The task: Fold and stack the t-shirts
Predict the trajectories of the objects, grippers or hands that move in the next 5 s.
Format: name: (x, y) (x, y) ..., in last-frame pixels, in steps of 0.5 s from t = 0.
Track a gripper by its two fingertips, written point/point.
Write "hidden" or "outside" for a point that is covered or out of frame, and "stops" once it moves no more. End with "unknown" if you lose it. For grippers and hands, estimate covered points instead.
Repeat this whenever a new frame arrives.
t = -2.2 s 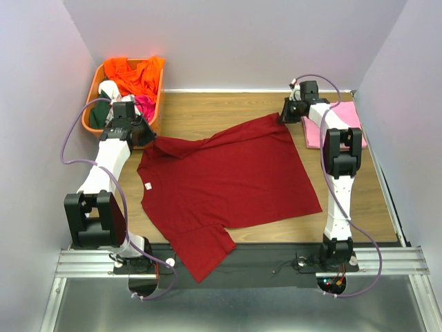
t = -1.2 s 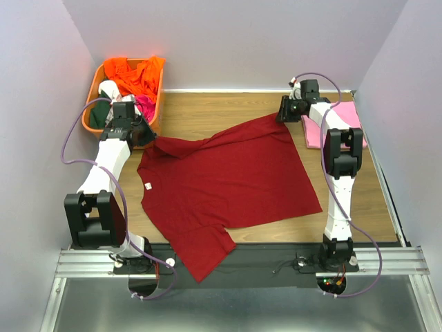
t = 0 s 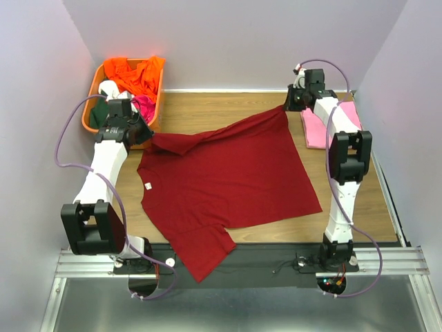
robot's left gripper: (153, 134)/(153, 134) (151, 138)/(151, 138) (150, 156)/(150, 156) (157, 178)/(157, 178) (157, 178)/(157, 178) (159, 191)/(160, 190) (149, 169)/(156, 163) (172, 176)/(174, 175) (165, 171)/(169, 168) (159, 157)/(161, 155) (160, 151)/(161, 151)
robot's right gripper: (283, 109)/(283, 109) (284, 123)/(284, 123) (290, 131)/(290, 131) (291, 146)/(291, 146) (293, 144)/(293, 144) (293, 151)/(297, 152) (289, 135)/(294, 136) (289, 150)/(292, 151) (301, 142)/(304, 143) (289, 127)/(290, 128) (296, 135)/(297, 135)

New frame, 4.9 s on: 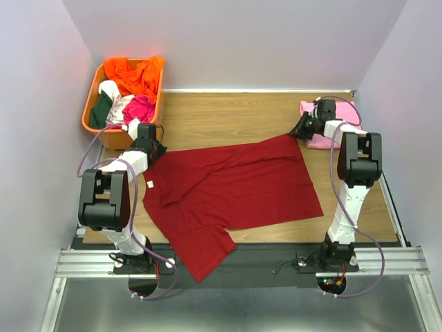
robot's left gripper: (160, 152)/(160, 152) (161, 153)/(163, 151) (171, 143)/(176, 140) (172, 159)/(177, 158) (168, 159)/(177, 156) (196, 165)/(206, 166) (196, 178)/(204, 180) (199, 175)/(199, 175) (183, 162)/(186, 163) (176, 152)/(183, 154) (206, 169)/(209, 170)
robot's right gripper: (292, 135)/(292, 135) (301, 132)/(302, 132) (295, 124)/(297, 126) (296, 141)/(298, 142) (305, 141)/(310, 144) (295, 131)/(309, 136) (293, 157)/(308, 162) stops

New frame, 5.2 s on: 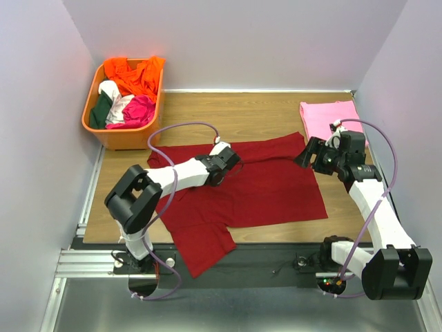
robot's left gripper: (203, 178)/(206, 179) (192, 173)/(194, 174) (193, 172)/(197, 173) (194, 172)/(199, 175) (197, 175)/(199, 176) (198, 175)/(198, 175) (208, 184)/(208, 184) (208, 185)/(220, 188) (172, 191)/(183, 187) (175, 194)/(180, 191) (178, 194)/(178, 194)

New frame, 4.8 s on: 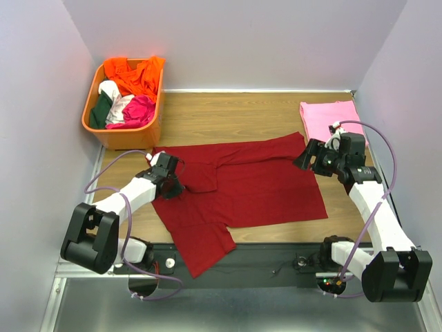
robot's left gripper: (179, 193)/(179, 192) (175, 197)/(175, 197) (168, 199)/(168, 199) (163, 192)/(177, 187) (193, 145)/(201, 141) (190, 149)/(198, 144) (185, 145)/(198, 139) (188, 192)/(202, 188) (187, 201)/(201, 198) (180, 186)/(194, 182) (166, 199)/(180, 191)
robot's right gripper: (293, 162)/(308, 166) (293, 162)/(308, 165) (293, 161)/(308, 165) (285, 157)/(298, 163) (275, 126)/(283, 132) (283, 132)/(291, 139) (299, 123)/(310, 131) (294, 174)/(305, 178) (294, 194)/(303, 198) (294, 184)/(303, 187) (302, 182)/(314, 189)

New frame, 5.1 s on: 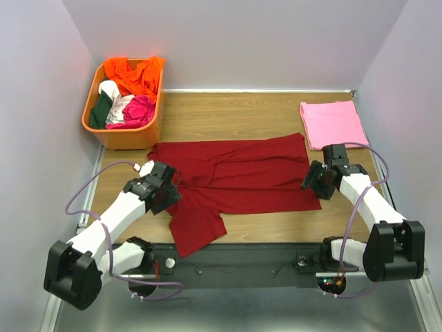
robot's left gripper: (164, 207)/(176, 200) (169, 203)/(172, 201) (154, 196)/(162, 192) (154, 204)/(163, 199) (156, 209)/(164, 205) (161, 204)/(161, 204) (161, 197)/(161, 197) (160, 194)/(160, 194) (160, 194)/(160, 194) (160, 194)/(160, 194) (159, 200)/(159, 200)
robot's right gripper: (303, 189)/(315, 195) (304, 193)/(316, 200) (307, 194)/(319, 201) (307, 193)/(319, 199) (306, 190)/(318, 197) (307, 192)/(318, 199) (309, 206)/(319, 212) (310, 213)/(318, 219) (311, 214)/(317, 220) (314, 216)/(314, 216) (317, 203)/(317, 203)

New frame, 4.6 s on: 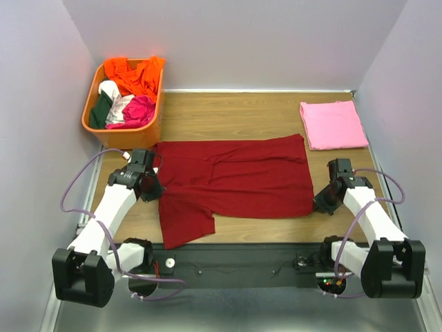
dark red t-shirt: (227, 183) (226, 183) (225, 182) (223, 180) (223, 179) (223, 179) (223, 179) (223, 179) (223, 176) (223, 173) (223, 172)
robot's left gripper: (160, 196)/(160, 196) (158, 202)/(158, 202) (157, 206)/(157, 206) (160, 205)/(160, 205) (160, 206)/(170, 201) (163, 209)/(170, 205) (166, 204)/(166, 204) (164, 206)/(164, 206) (160, 185)/(160, 185) (162, 174)/(162, 174) (162, 172)/(162, 172)
robot's right gripper: (315, 210)/(315, 210) (319, 201)/(319, 201) (323, 189)/(323, 189) (316, 172)/(316, 172) (309, 166)/(309, 166) (308, 169)/(308, 169) (309, 166)/(309, 166) (312, 166)/(312, 166) (311, 161)/(311, 161) (311, 165)/(311, 165) (312, 161)/(312, 161)

